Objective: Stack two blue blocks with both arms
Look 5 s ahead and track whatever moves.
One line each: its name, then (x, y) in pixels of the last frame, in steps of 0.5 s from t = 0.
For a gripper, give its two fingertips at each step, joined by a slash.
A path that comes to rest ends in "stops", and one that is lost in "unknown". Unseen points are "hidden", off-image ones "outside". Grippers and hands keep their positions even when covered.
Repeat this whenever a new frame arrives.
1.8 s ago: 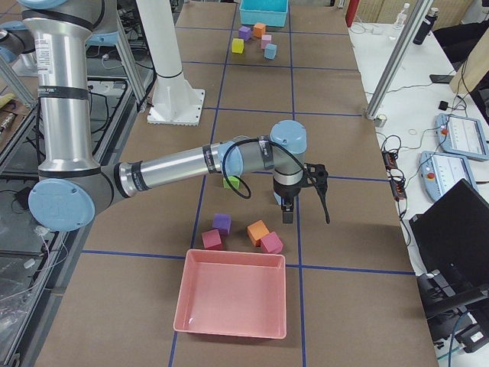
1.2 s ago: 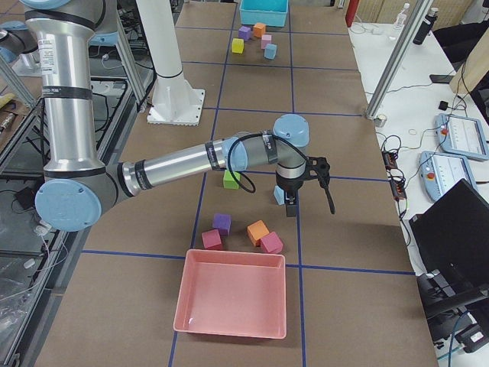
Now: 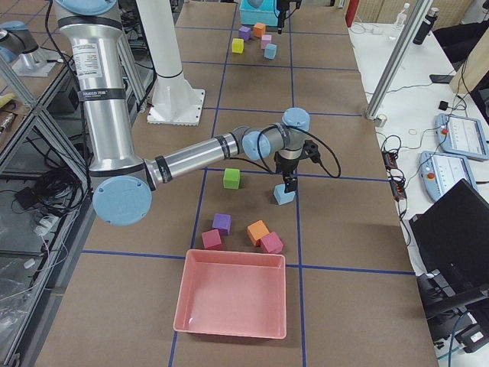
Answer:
light blue block: (284, 194) (284, 194) (284, 194) (284, 194) (284, 194) (284, 194) (284, 194) (284, 194) (285, 190) (287, 180) (290, 162)
robot's left gripper: (282, 26)/(280, 32) (282, 32)/(279, 39) (282, 34)/(279, 41) (279, 36)/(276, 43) (276, 38)/(273, 45) (274, 40)/(271, 47) (271, 42)/(267, 50) (269, 45)/(266, 53) (269, 48)/(266, 53) (269, 49)/(267, 53) (274, 48)/(272, 53)
robot's right gripper: (279, 173)/(287, 192) (280, 175)/(288, 193) (281, 174)/(289, 191) (281, 177)/(289, 194) (282, 177)/(290, 194) (282, 180)/(291, 197) (282, 185)/(290, 200) (282, 185)/(289, 198) (283, 185)/(289, 195) (286, 179)/(292, 188) (292, 161)/(297, 170)

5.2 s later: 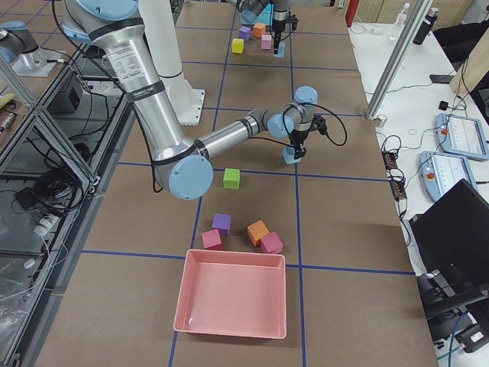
light blue block: (292, 154) (285, 129) (279, 114) (275, 109) stops
light blue block: (279, 50) (284, 50) (289, 51) (290, 55) (289, 58) (288, 60) (286, 67) (284, 74) hidden hidden hidden
robot's left gripper: (277, 47)/(276, 52) (281, 47)/(282, 53) (284, 49)/(286, 55) (285, 52)/(287, 58) (283, 55)/(286, 60) (283, 56)/(285, 62) (284, 63)/(286, 68) (283, 75)/(284, 81) (280, 84)/(280, 90) (276, 89)/(275, 96) (274, 92)/(273, 99)
robot's right gripper: (292, 149)/(296, 157) (287, 122)/(288, 131) (282, 108)/(282, 115) (277, 105)/(277, 112) (274, 104)/(273, 111) (275, 100)/(275, 111) (285, 104)/(286, 118) (296, 112)/(298, 126) (302, 117)/(306, 131) stops

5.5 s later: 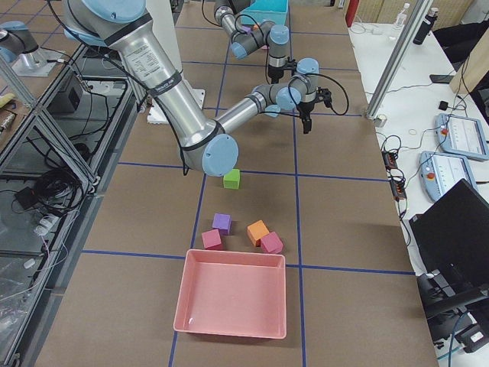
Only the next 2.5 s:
robot's left gripper: (274, 92)/(273, 100) (277, 88)/(275, 98) (294, 61)/(292, 69) (311, 15)/(306, 23) outside outside
robot's right gripper: (302, 118)/(306, 133) (303, 116)/(308, 130) (311, 122)/(315, 138) (301, 161)/(304, 180) (288, 197)/(288, 221) (267, 221)/(265, 248)

